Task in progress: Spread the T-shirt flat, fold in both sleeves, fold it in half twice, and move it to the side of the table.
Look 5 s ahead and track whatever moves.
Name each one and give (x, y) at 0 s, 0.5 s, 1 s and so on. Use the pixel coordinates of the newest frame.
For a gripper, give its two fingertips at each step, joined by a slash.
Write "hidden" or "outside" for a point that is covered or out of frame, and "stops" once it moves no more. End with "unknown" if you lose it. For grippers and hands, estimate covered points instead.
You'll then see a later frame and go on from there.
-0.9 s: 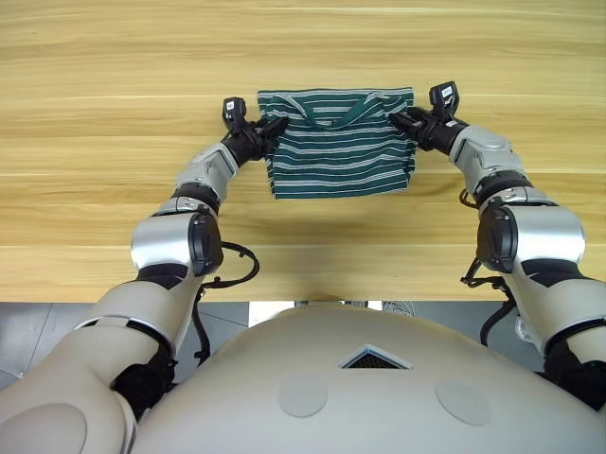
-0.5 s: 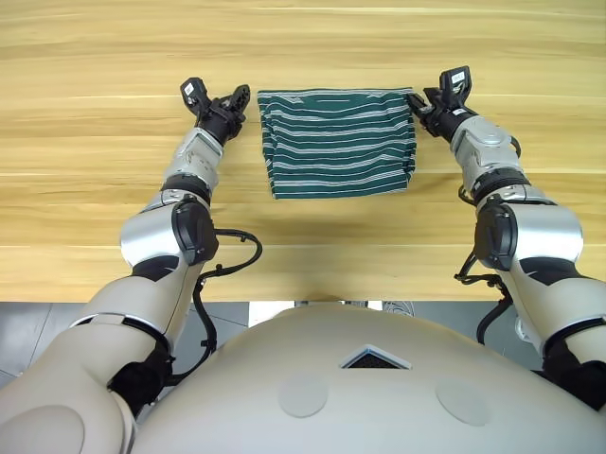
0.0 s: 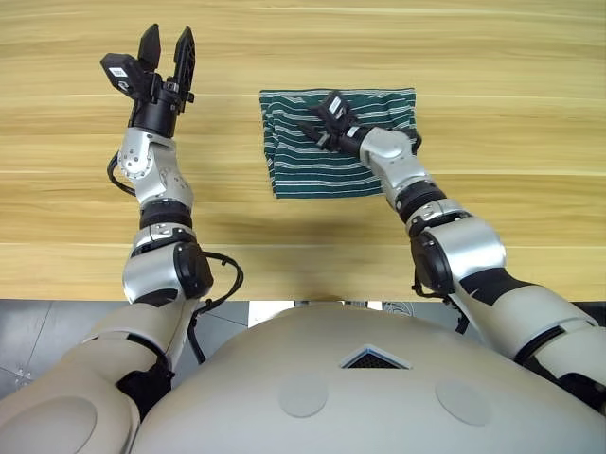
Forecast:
green striped T-shirt: (339, 142) (319, 166) (316, 172) (341, 152) (314, 157) (313, 175) (313, 175) (313, 176) (315, 177) (318, 181) (324, 188)
left gripper: (156, 24)/(187, 26) (167, 10)/(203, 19) (182, 3)/(220, 17) (200, 6)/(239, 23) (205, 5)/(245, 25) (202, 6)/(241, 26) (226, 210)/(218, 168) (259, 236)/(263, 198) (272, 224)/(279, 207) (279, 219)/(286, 213) (278, 224)/(282, 215)
right gripper: (295, 123)/(309, 108) (290, 180)/(296, 159) (302, 196)/(306, 172) (340, 148)/(351, 130) (315, 144)/(325, 126) (312, 161)/(318, 143) (414, 220)/(415, 189) (378, 222)/(374, 193) (371, 220)/(368, 207) (371, 221)/(368, 215) (381, 223)/(379, 216)

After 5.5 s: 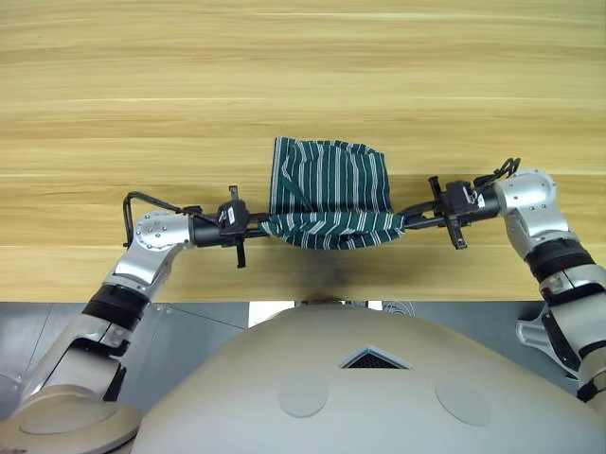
green striped T-shirt: (330, 196) (330, 179) (329, 178) (330, 174) (342, 164) (343, 161) (343, 159) (359, 155) (434, 147) (508, 139) (508, 139)
left gripper: (276, 229)/(278, 218) (289, 170)/(292, 176) (291, 154)/(302, 168) (259, 136)/(283, 148) (229, 127)/(263, 139) (209, 95)/(250, 111) (189, 63)/(236, 84) (172, 37)/(225, 62) (166, 38)/(220, 63) (159, 39)/(216, 63) (131, 33)/(197, 52)
right gripper: (391, 226)/(390, 218) (379, 178)/(379, 170) (374, 170)/(375, 155) (362, 149)/(389, 122) (376, 143)/(410, 113) (359, 157)/(383, 124) (341, 171)/(356, 135) (342, 177)/(351, 141) (413, 148)/(437, 129) (484, 119)/(523, 117) (494, 76)/(543, 77)

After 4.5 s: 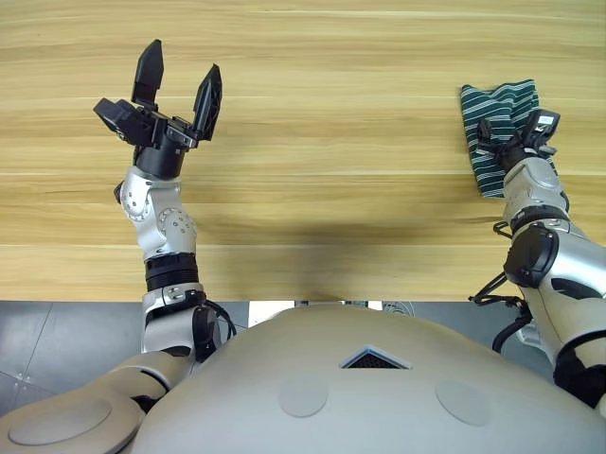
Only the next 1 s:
left gripper: (159, 39)/(216, 63) (131, 33)/(197, 52) (103, 27)/(179, 40)
right gripper: (484, 119)/(523, 117) (494, 76)/(543, 77) (504, 33)/(564, 36)

